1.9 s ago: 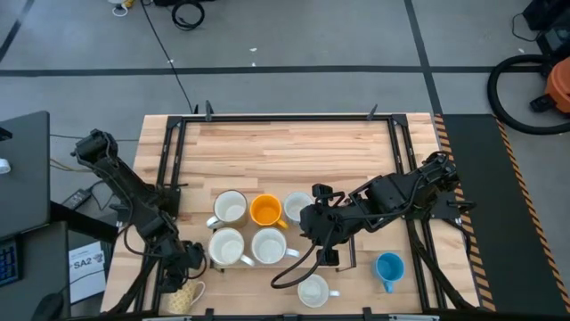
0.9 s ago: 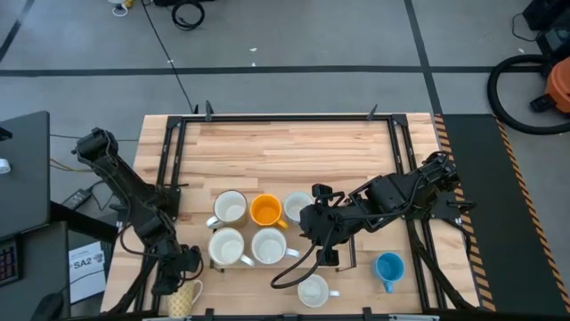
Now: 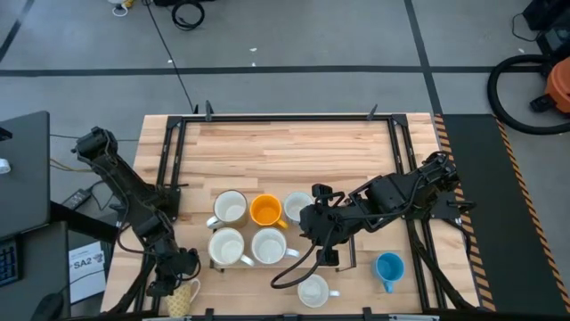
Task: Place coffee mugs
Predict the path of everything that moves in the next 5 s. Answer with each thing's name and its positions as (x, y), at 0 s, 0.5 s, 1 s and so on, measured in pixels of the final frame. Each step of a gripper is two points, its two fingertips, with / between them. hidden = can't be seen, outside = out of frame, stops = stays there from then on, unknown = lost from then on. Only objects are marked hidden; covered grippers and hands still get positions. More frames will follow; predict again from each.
yellow patterned mug: (180, 297) (176, 288) (181, 265) (183, 234) (184, 202) (198, 178) (225, 162) (256, 146) (275, 157) (280, 165) (284, 165)
robot's left gripper: (172, 293)/(171, 294) (169, 288)/(168, 289) (173, 264)/(173, 266) (181, 235)/(181, 237) (183, 213)/(183, 214) (194, 188)/(195, 189) (223, 166)/(224, 167) (247, 152)/(247, 153) (265, 162)/(265, 164) (271, 169)/(270, 171) (275, 168)/(274, 170)
robot's right gripper: (301, 237)/(301, 227) (302, 239)/(302, 229) (304, 238)/(303, 228) (304, 238)/(304, 228) (304, 238)/(304, 228) (312, 234)/(310, 224) (322, 200)/(322, 190) (323, 158)/(323, 150) (315, 137)/(316, 130) (308, 133)/(310, 127) (304, 133)/(306, 128)

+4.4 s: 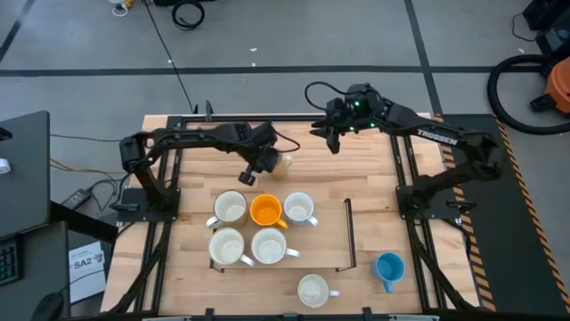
robot's left gripper: (269, 169)/(268, 170) (275, 168)/(274, 170) (283, 168)/(279, 174) (282, 160)/(279, 168) (267, 143)/(265, 153) (229, 136)/(230, 146) (224, 142)/(227, 151) stops
robot's right gripper: (310, 133)/(311, 127) (305, 133)/(307, 128) (304, 133)/(306, 128) (304, 133)/(306, 128) (302, 127)/(304, 122) (296, 121)/(299, 112) (284, 134)/(287, 125) (278, 150)/(281, 140) (283, 155)/(287, 145) (288, 158)/(291, 149) (290, 158)/(293, 152)

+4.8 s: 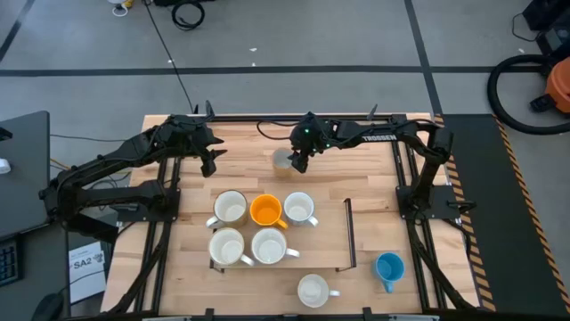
yellow patterned mug: (284, 163) (286, 165) (289, 166) (292, 149) (312, 157) (336, 172) (349, 197) (338, 233) (323, 245) (315, 244) (312, 243)
robot's right gripper: (289, 159)/(292, 151) (292, 159)/(295, 154) (293, 157)/(294, 156) (295, 143)/(295, 142) (321, 113)/(322, 113) (355, 141)/(356, 140) (361, 193)/(362, 193) (350, 228)/(351, 228) (334, 238)/(335, 238) (327, 236)/(328, 236) (324, 235)/(326, 235)

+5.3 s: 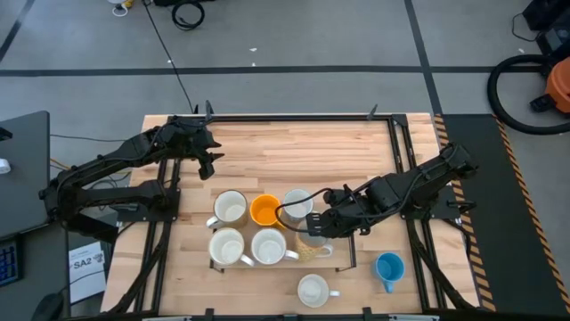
yellow patterned mug: (311, 243) (308, 242) (304, 242) (301, 242) stops
robot's right gripper: (321, 236)/(324, 236) (319, 234)/(322, 234) (313, 236)/(319, 236) (307, 239)/(313, 239) (307, 240)/(314, 239) (320, 241)/(326, 239) (370, 247)/(376, 243) (392, 249)/(398, 245) (401, 257)/(406, 252) stops

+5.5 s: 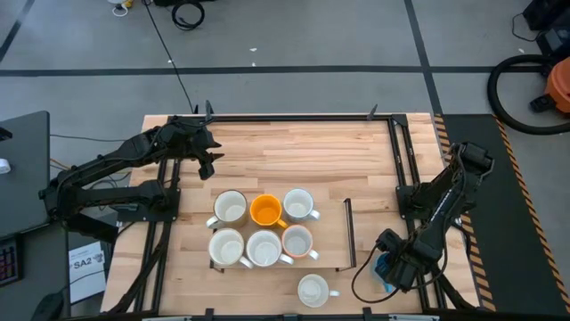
blue mug: (388, 269) (388, 269) (389, 270) (390, 268) (391, 257) (389, 238) (387, 219) (370, 211) (353, 203) (338, 199) (335, 204)
robot's right gripper: (394, 263)/(399, 259) (400, 266)/(406, 263) (400, 268)/(406, 265) (399, 265)/(400, 265) (402, 259)/(403, 259) (400, 243)/(401, 242) (394, 215)/(395, 215) (376, 190)/(376, 189) (352, 183)/(352, 182) (342, 189)/(342, 187) (336, 194)/(336, 192)

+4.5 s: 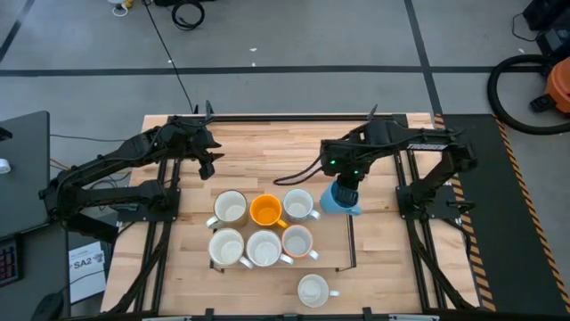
blue mug: (338, 199) (335, 204) (333, 206) (331, 207) stops
robot's right gripper: (342, 189)/(342, 187) (336, 194)/(336, 192) (333, 198)/(334, 196) (332, 198)/(332, 196) (330, 199)/(331, 195) (328, 202)/(330, 193) (328, 201)/(330, 193) (323, 194)/(326, 186) (323, 224)/(326, 214) (313, 281)/(314, 269) (313, 294)/(314, 283)

